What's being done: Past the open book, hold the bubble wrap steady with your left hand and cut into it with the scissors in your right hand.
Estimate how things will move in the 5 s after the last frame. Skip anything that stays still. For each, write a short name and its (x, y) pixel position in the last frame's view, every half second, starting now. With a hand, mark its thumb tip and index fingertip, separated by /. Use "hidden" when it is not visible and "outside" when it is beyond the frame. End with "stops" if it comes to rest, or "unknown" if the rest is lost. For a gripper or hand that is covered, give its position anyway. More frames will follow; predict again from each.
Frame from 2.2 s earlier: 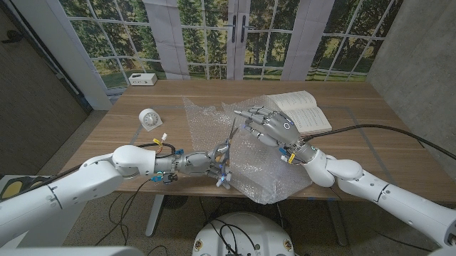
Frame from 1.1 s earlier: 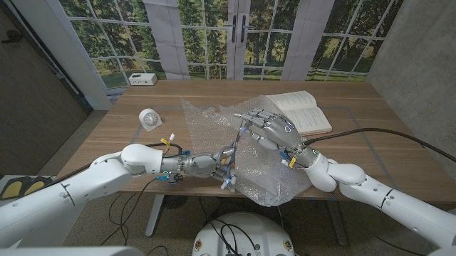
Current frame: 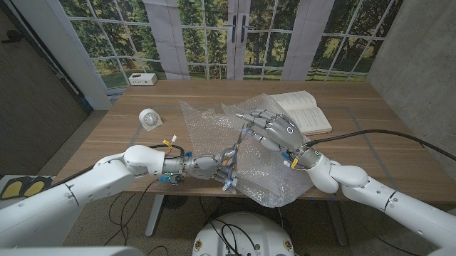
left robot hand: (237, 149)/(235, 181) (237, 149)/(236, 181) (238, 149)/(237, 182) (238, 149)/(237, 182) (238, 149)/(237, 182) (239, 149)/(238, 181) (239, 149)/(238, 181) (239, 149)/(239, 181) (239, 150)/(239, 181) (240, 154)/(240, 181) (242, 161)/(241, 181)

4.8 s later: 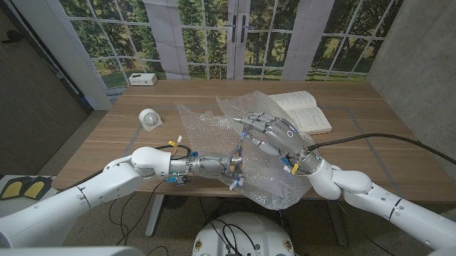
grey and orange scissors: (238, 155) (238, 155) (237, 154) (238, 154) (238, 154) (239, 153) (238, 152) (238, 151) (237, 149) (236, 147) (235, 145)
left robot hand: (242, 159)/(241, 181) (243, 162)/(241, 181) (244, 168)/(241, 181) (245, 171)/(242, 181) (247, 173)/(243, 181) (248, 171)/(245, 180) (248, 167)/(245, 177) (247, 164)/(244, 174) (246, 163)/(243, 172) (244, 161)/(242, 171) (241, 158)/(241, 169)

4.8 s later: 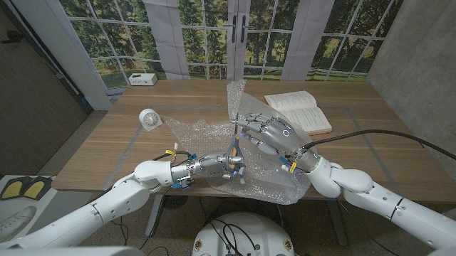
grey and orange scissors: (235, 146) (234, 144) (233, 144) (233, 144) (231, 143) (229, 141) (230, 142) (230, 142) (230, 140) stops
left robot hand: (243, 159)/(241, 170) (239, 156)/(240, 168) (243, 156)/(240, 165) (249, 157)/(239, 164) (249, 158)/(237, 162) (249, 158)/(235, 161) (250, 161)/(236, 161) (248, 163)/(235, 160) (244, 163)/(235, 157) (240, 163)/(235, 155) (238, 163)/(236, 154)
right robot hand: (241, 134)/(230, 121) (240, 134)/(229, 120) (240, 133)/(229, 119) (240, 132)/(229, 118) (242, 127)/(231, 113) (243, 123)/(232, 109) stops

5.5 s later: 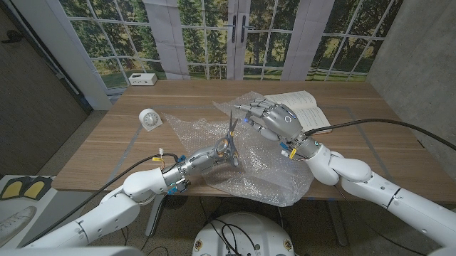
left robot hand: (236, 164)/(237, 153) (236, 164)/(240, 151) (239, 162)/(240, 151) (235, 164)/(237, 158) (235, 164)/(235, 159) (235, 165)/(234, 160) (233, 162)/(233, 162) (230, 153)/(232, 166) (231, 152)/(232, 166) (232, 158)/(233, 164) (232, 167)/(233, 161)

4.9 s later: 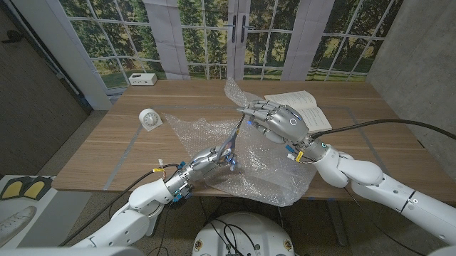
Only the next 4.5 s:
right robot hand: (249, 122)/(237, 110) (250, 122)/(237, 109) (251, 122)/(238, 108) (253, 122)/(240, 109) (254, 121)/(241, 107) (254, 121)/(242, 107) (254, 120)/(241, 106) (254, 119)/(242, 105) (255, 117)/(244, 103) (256, 116)/(246, 102)

